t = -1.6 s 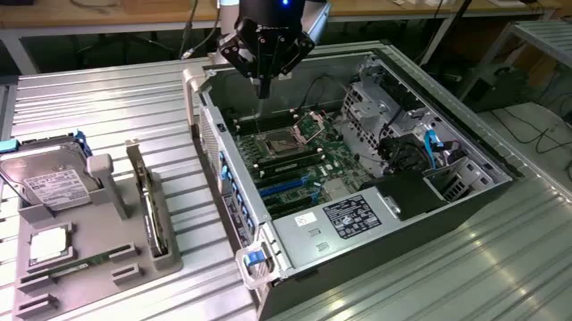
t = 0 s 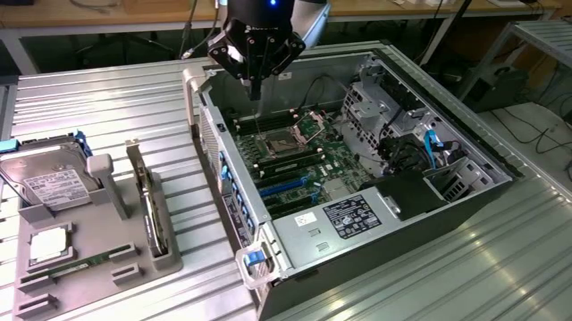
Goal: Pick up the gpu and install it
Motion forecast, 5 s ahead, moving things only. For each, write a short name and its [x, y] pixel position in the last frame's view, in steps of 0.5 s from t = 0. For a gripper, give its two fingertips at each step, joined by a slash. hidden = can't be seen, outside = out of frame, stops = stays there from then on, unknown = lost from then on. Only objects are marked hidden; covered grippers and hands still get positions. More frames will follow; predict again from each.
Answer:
gripper: [254, 96]/[254, 96] [252, 97]/[252, 97] [251, 97]/[250, 97] [248, 97]/[248, 97] [246, 98]/[246, 98] [242, 98]/[241, 99] [220, 103]/[220, 103] [213, 105]/[212, 105] [207, 106]/[207, 106] [200, 108]/[200, 108] [194, 110]/[194, 110]

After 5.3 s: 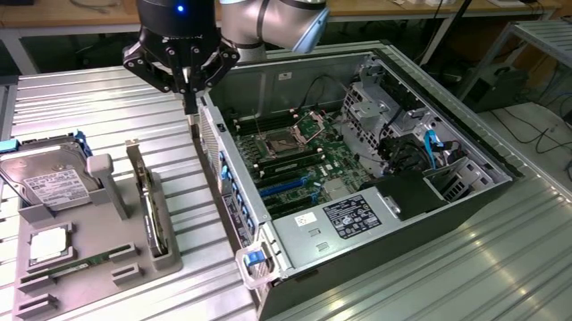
gripper: [192, 110]/[191, 110] [188, 112]/[188, 112] [185, 113]/[184, 113] [181, 115]/[180, 115] [174, 117]/[174, 118] [169, 119]/[169, 119] [163, 122]/[163, 122] [159, 124]/[158, 124] [154, 126]/[154, 126] [148, 128]/[148, 128] [143, 130]/[143, 130]

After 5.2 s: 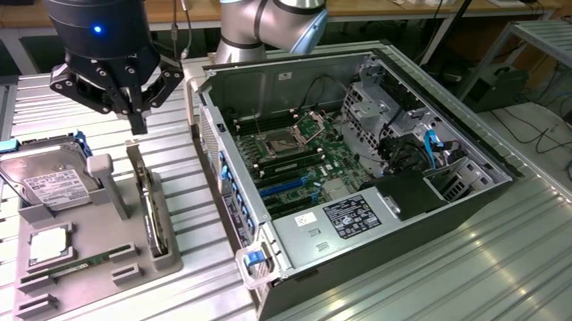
gripper: [141, 130]/[140, 130] [134, 133]/[133, 133] [129, 135]/[129, 135] [126, 136]/[125, 136] [125, 137]/[125, 137] [125, 137]/[125, 137] [126, 137]/[124, 137] [137, 135]/[112, 138] [141, 133]/[107, 139] stops

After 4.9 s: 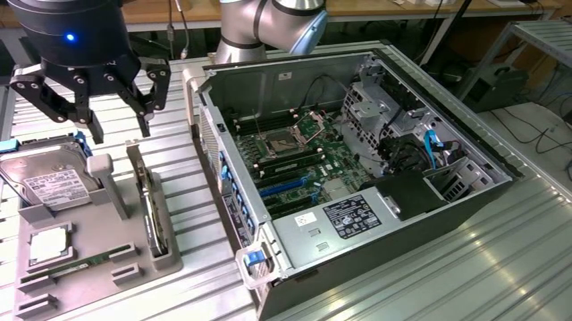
gripper: [142, 134]/[106, 139] [147, 134]/[101, 141] [146, 134]/[101, 143] [147, 136]/[102, 145] [147, 138]/[102, 147] [147, 139]/[102, 149] [148, 141]/[103, 151] [149, 144]/[104, 153] [150, 147]/[105, 157] [151, 151]/[106, 161] [152, 156]/[107, 166]

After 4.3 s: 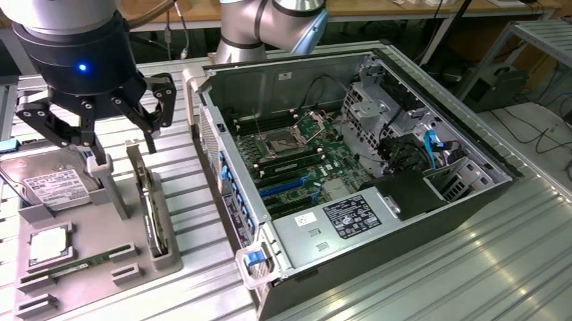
gripper: [150, 149]/[106, 160] [151, 154]/[107, 164] [152, 158]/[108, 168] [153, 160]/[109, 171] [154, 162]/[110, 172] [156, 163]/[112, 174] [157, 166]/[114, 177] [158, 169]/[116, 180] [159, 172]/[118, 183] [161, 174]/[120, 185] [163, 176]/[123, 186]

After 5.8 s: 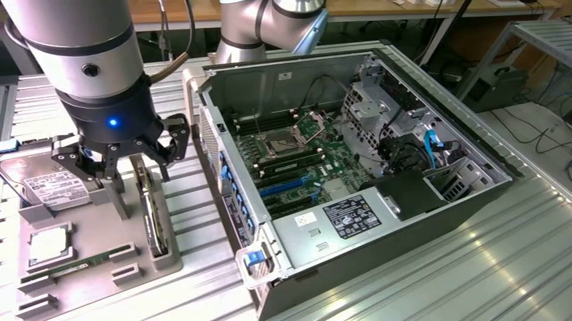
gripper: [164, 178]/[124, 189] [165, 181]/[125, 192] [166, 184]/[126, 194] [165, 187]/[125, 197] [164, 189]/[125, 200] [164, 191]/[125, 202] [164, 193]/[126, 204] [165, 197]/[127, 208] [166, 199]/[128, 210] [166, 202]/[129, 212] [166, 204]/[130, 214]

